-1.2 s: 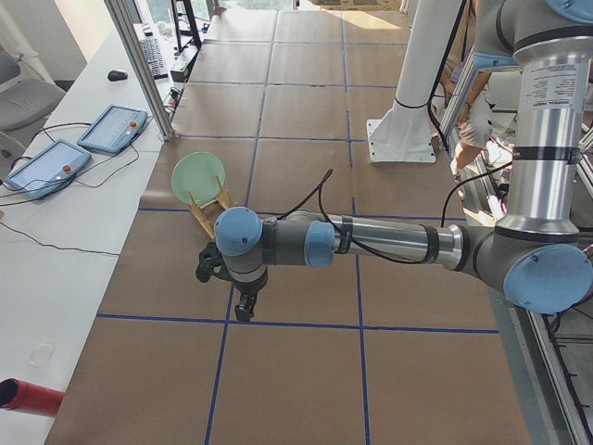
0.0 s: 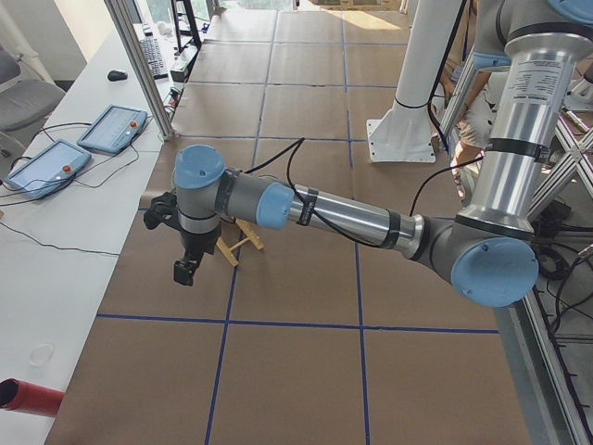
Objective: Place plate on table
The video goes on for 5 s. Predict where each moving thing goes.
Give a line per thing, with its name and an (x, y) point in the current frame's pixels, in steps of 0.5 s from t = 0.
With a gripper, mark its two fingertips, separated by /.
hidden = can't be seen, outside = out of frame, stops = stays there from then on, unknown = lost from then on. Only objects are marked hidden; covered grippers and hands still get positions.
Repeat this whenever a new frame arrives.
pale green plate: (198, 178) (198, 178) (198, 178) (198, 178) (196, 178) (195, 177) (196, 152) (198, 123) (234, 128) (258, 145) (282, 162)
black robot gripper: (179, 282)/(188, 285) (188, 229)/(195, 230) (193, 191)/(200, 191) (193, 179)/(201, 180) (194, 173)/(200, 174) (195, 167)/(199, 168) (195, 139)/(199, 140) (195, 107)/(198, 108) (224, 108)/(228, 108) (245, 125)/(248, 123) (265, 142)/(268, 139)

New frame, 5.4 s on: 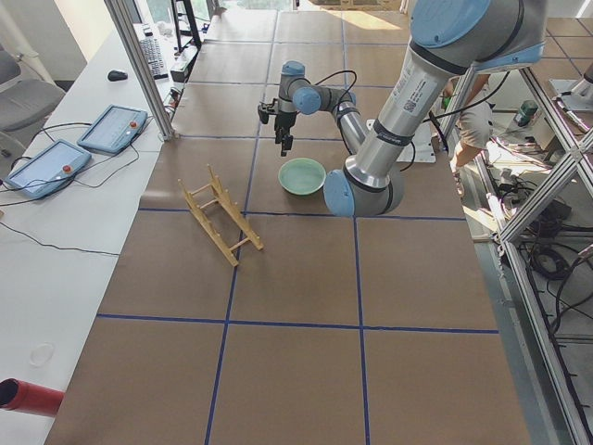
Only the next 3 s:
black robot gripper: (283, 156)/(285, 152) (266, 217)/(271, 215) (250, 279)/(256, 278) (234, 339)/(242, 340) (234, 336)/(241, 337) (234, 333)/(241, 334) (233, 331)/(241, 332)

